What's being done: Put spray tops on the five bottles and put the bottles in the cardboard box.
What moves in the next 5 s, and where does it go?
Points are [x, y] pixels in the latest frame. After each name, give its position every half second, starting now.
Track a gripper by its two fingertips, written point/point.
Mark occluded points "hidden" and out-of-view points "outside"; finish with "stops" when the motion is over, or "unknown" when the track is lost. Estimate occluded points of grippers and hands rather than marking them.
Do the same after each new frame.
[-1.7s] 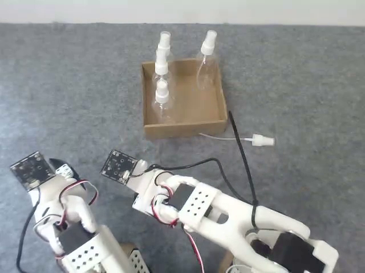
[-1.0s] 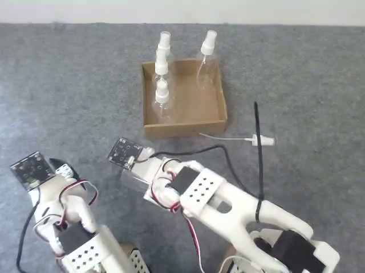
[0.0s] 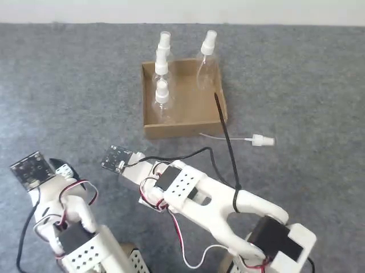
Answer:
clear plastic bottle: [140, 182] [147, 185] [160, 183] [195, 164] [240, 174] [275, 173] [279, 181] [282, 185] [283, 185] hidden hidden
left gripper: [44, 162]/[50, 159] [54, 156]/[59, 154] [63, 151]/[69, 149] [72, 147]/[78, 146] stops
right gripper: [143, 193]/[151, 173] [150, 196]/[159, 176] [162, 194]/[172, 175] [189, 175]/[208, 162] [231, 173]/[251, 173] [266, 165]/[284, 180] [274, 170]/[288, 188] [279, 173]/[291, 194] [279, 171]/[290, 192] [277, 164]/[287, 184] [277, 161]/[287, 182]

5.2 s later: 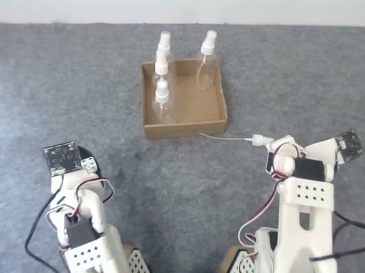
clear plastic bottle: hidden hidden [282, 192] [290, 192] hidden hidden hidden hidden hidden hidden hidden
right gripper: [278, 162]/[288, 182] [278, 173]/[290, 192] [287, 179]/[297, 198] [281, 204]/[297, 213] [275, 197]/[293, 206] [259, 184]/[279, 191] [258, 175]/[277, 180] [261, 182]/[280, 177] [266, 181]/[282, 169] [269, 183]/[283, 168] [273, 187]/[283, 168]

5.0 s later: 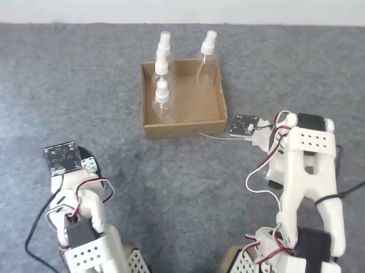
right gripper: [273, 187]/[283, 168] [272, 191]/[282, 172] [271, 193]/[281, 173] [259, 189]/[272, 173] [251, 183]/[267, 169] [249, 182]/[265, 169] [248, 182]/[264, 168] [247, 184]/[263, 170] [247, 188]/[262, 173] [249, 183]/[266, 169] [253, 173]/[272, 160]

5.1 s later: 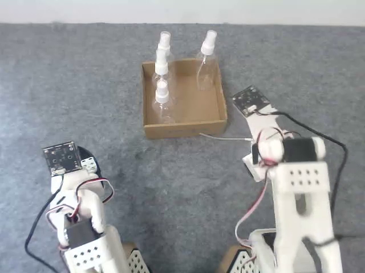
clear plastic bottle: hidden hidden hidden [339, 149] [344, 152] [350, 155] [355, 157] stops
left gripper: [72, 147]/[78, 146] [91, 141]/[106, 144] [111, 136]/[133, 143] [130, 130]/[161, 142] [168, 130]/[192, 147] [207, 131]/[222, 152] [238, 132]/[247, 156] [241, 131]/[249, 154] [245, 130]/[252, 152] [250, 131]/[258, 152] [259, 136]/[269, 158]
right gripper: [254, 171]/[274, 158] [275, 162]/[298, 158] [297, 154]/[323, 159] [318, 146]/[348, 159] [326, 148]/[353, 163] [333, 150]/[358, 167] [339, 151]/[363, 171] stops

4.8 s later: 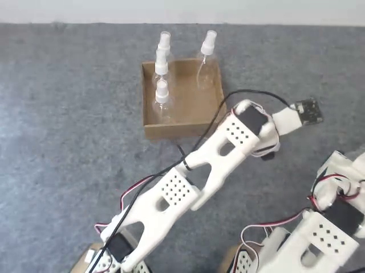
left gripper: [259, 135]/[270, 158] [259, 136]/[268, 160] [258, 143]/[263, 168] [254, 134]/[262, 155] [253, 136]/[258, 158] [255, 141]/[259, 164] [257, 143]/[266, 165] [258, 143]/[266, 163] [258, 144]/[266, 161] [260, 146]/[271, 161] [260, 147]/[268, 157]

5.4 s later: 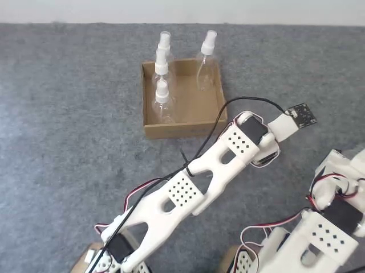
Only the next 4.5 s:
clear plastic bottle: [354, 156] [354, 156] [354, 156] [354, 156] [353, 154] [334, 145] [298, 136] [256, 131] [226, 127] [209, 129]
white spray top with tube: hidden hidden hidden [222, 165] [217, 162] hidden hidden [176, 114] [139, 114] [119, 116]
left gripper: [259, 148]/[265, 157] [242, 154]/[247, 167] [233, 158]/[239, 176] [233, 160]/[238, 173] [231, 155]/[236, 165] [218, 136]/[224, 147] [198, 119]/[207, 130] [172, 109]/[185, 120] [133, 106]/[155, 115] [110, 108]/[137, 113]
right gripper: [338, 150]/[362, 169] [338, 150]/[362, 169] [338, 150]/[362, 169] [338, 150]/[362, 169] [336, 149]/[361, 168] [316, 142]/[345, 154] [280, 135]/[311, 139] [240, 133]/[271, 129] [210, 129]/[240, 119] [191, 128]/[221, 115]

